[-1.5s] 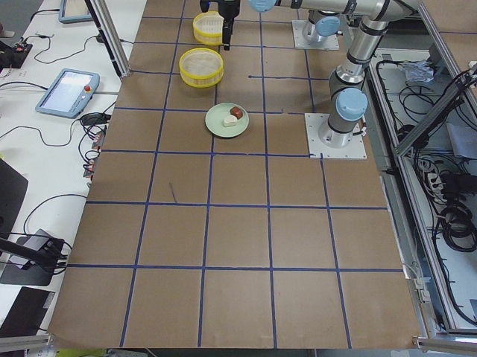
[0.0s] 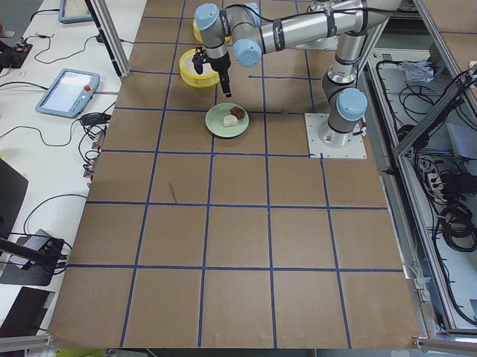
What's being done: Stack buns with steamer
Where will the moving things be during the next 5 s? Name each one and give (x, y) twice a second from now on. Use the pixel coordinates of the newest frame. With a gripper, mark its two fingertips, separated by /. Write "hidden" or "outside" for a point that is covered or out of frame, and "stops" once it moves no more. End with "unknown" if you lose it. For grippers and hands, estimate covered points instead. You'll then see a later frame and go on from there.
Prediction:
white bun: (230, 120) (230, 120) (229, 120) (226, 119) (213, 99) (196, 72) (193, 65) hidden hidden hidden hidden
yellow steamer tray: (212, 28) (212, 28) (212, 28) (212, 28) (211, 23) (208, 16) (206, 13) (204, 16) (201, 21) (200, 27) (199, 38)
right gripper: (229, 97)/(227, 92) (226, 113)/(227, 107) (223, 123)/(227, 116) (222, 122)/(226, 116) (209, 102)/(213, 96) (190, 75)/(196, 69) (187, 68)/(193, 62) (195, 75)/(199, 70) (205, 87)/(207, 81) (215, 98)/(216, 92) (224, 108)/(225, 101)
left gripper: outside outside (212, 7)/(212, 4) (215, 16)/(215, 12) (213, 13)/(213, 10) (209, 6)/(209, 3) (208, 2)/(208, 0) (207, 4)/(207, 3) (207, 9)/(207, 7) (206, 15)/(206, 12) (206, 26)/(206, 22)

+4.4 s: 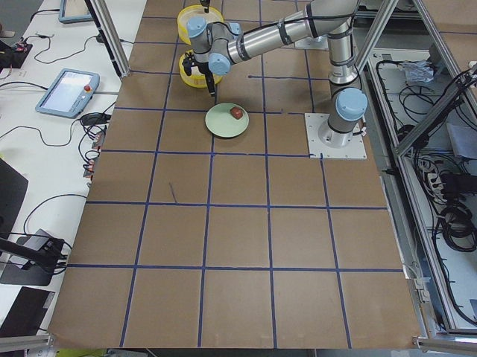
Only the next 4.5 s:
yellow steamer tray: (200, 25) (199, 36) (199, 47) (198, 53) stops
right gripper: (213, 96)/(214, 91) (222, 106)/(224, 99) (231, 116)/(233, 108) (233, 118)/(235, 110) (228, 114)/(230, 107) (216, 98)/(218, 91) (199, 73)/(202, 67) (196, 68)/(199, 62) (199, 72)/(202, 66) (203, 77)/(205, 71)
left gripper: (206, 13)/(206, 10) (206, 23)/(206, 20) (206, 34)/(206, 31) (207, 40)/(207, 36) (207, 41)/(207, 37) (207, 39)/(207, 35) (207, 34)/(207, 29) outside outside outside

